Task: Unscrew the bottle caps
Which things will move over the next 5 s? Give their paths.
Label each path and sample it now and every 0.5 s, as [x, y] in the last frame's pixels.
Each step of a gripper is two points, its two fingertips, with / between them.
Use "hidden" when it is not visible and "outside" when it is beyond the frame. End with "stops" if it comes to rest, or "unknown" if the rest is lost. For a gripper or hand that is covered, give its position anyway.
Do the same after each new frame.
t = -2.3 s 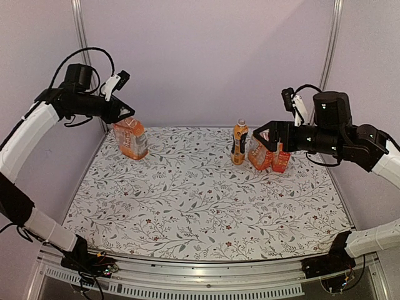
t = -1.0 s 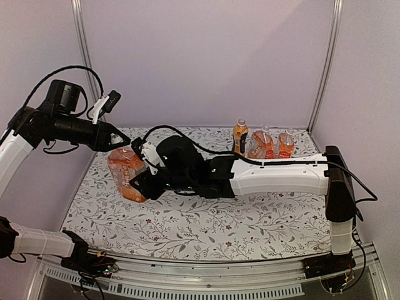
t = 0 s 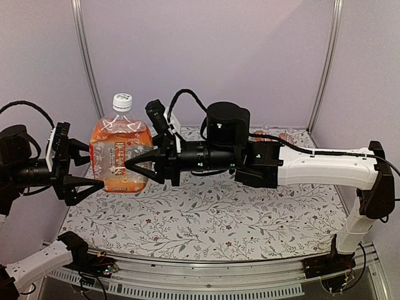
large clear bottle with orange label: [121, 151] [120, 147] [122, 147] [123, 144] [122, 145] [118, 152] [122, 208] [124, 211] [131, 182] [131, 168] [131, 174]
white bottle cap: [123, 101] [121, 99] [132, 110] [149, 128] [154, 136] [149, 145] [148, 202] hidden [155, 175] [158, 160] [159, 166]
robot's left gripper: [103, 154]/[103, 183] [106, 152]/[104, 168] [104, 144]/[109, 159] [102, 139]/[108, 154] [102, 138]/[108, 153] [100, 145]/[105, 159] [108, 199]/[106, 214] [112, 198]/[110, 213] [115, 170]/[117, 183] [114, 158]/[117, 171] [114, 159]/[117, 172]
robot's right gripper: [127, 164]/[131, 155] [124, 162]/[128, 153] [142, 159]/[157, 142] [145, 128]/[166, 125] [145, 138]/[156, 136] [143, 146]/[150, 145] [148, 217]/[148, 207] [148, 218]/[144, 189] [148, 177]/[166, 148] [150, 158]/[166, 155] [154, 163]/[160, 162]

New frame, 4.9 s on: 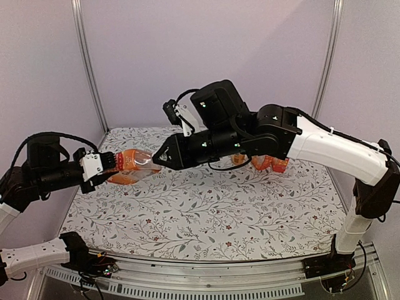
large clear bottle with orange label: [132, 166] [129, 193] [127, 213] [131, 200] [134, 181] [135, 178] [135, 179] [128, 217] [128, 222] [132, 204] [135, 189]
white bottle cap: [161, 157] [156, 182] hidden hidden [162, 165] [162, 166] [162, 170] hidden hidden hidden [161, 181]
robot's left gripper: [114, 158]/[117, 171] [115, 194]/[114, 207] [115, 205]/[113, 218] [118, 192]/[117, 205] [118, 171]/[120, 183] [117, 170]/[120, 182] [117, 170]/[120, 183] [118, 205]/[116, 217] [116, 208]/[114, 221] [119, 193]/[119, 205] [119, 180]/[121, 192]
robot's right gripper: [155, 161]/[160, 160] [152, 211]/[155, 202] [154, 224]/[151, 215] [152, 226]/[151, 184] [156, 164]/[176, 156] [152, 168]/[166, 167] [157, 174]/[162, 173] [155, 223]/[155, 213] [156, 228]/[149, 215] [156, 225]/[156, 182] [154, 168]/[172, 161]

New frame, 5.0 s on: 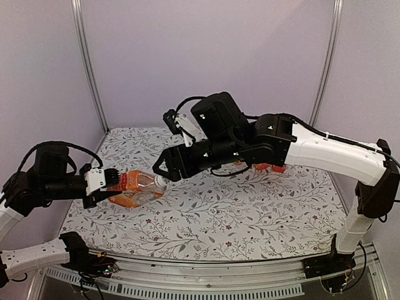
large clear bottle with orange label: [136, 188] [136, 189] [135, 208] [130, 223] [133, 225] [138, 187] [136, 181] [132, 178] [132, 192] [132, 197] [132, 197]
white bottle cap: [161, 181] [162, 180] [159, 205] hidden hidden hidden hidden hidden hidden hidden hidden
robot's left gripper: [119, 180]/[121, 192] [119, 180]/[121, 192] [121, 192]/[121, 205] [119, 210]/[117, 222] [119, 213]/[117, 225] [119, 185]/[122, 195] [121, 185]/[125, 193] [118, 182]/[121, 189] [121, 196]/[121, 206] stops
robot's right gripper: [153, 171]/[170, 165] [157, 183]/[163, 182] [156, 208]/[161, 201] [160, 225]/[157, 215] [177, 197]/[176, 187] [215, 176]/[221, 173] [195, 199]/[201, 197] [188, 210]/[203, 204] [167, 177]/[175, 154] [128, 190]/[138, 163] [125, 185]/[130, 173]

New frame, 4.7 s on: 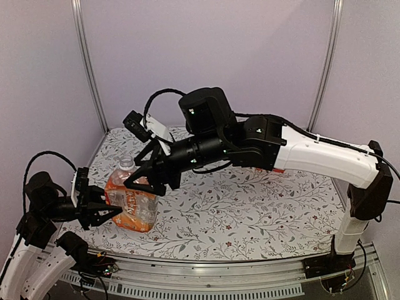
large clear bottle with orange label: [132, 197] [133, 197] [167, 170] [201, 153] [209, 152] stops
robot's left gripper: [121, 198]/[121, 208] [122, 198]/[121, 208] [108, 171]/[121, 187] [101, 167]/[117, 180] [101, 168]/[117, 181] [102, 168]/[118, 181] [102, 168]/[117, 181] [100, 168]/[117, 181] [96, 166]/[113, 177] [91, 165]/[110, 175] [91, 166]/[110, 174]
robot's right gripper: [125, 186]/[133, 167] [126, 183]/[130, 173] [153, 161]/[161, 155] [202, 132]/[211, 130] [205, 139]/[213, 138] [200, 141]/[219, 138] [199, 143]/[222, 137] [218, 107]/[245, 104] [310, 143]/[336, 148] [323, 172]/[346, 181] [322, 173]/[344, 183]

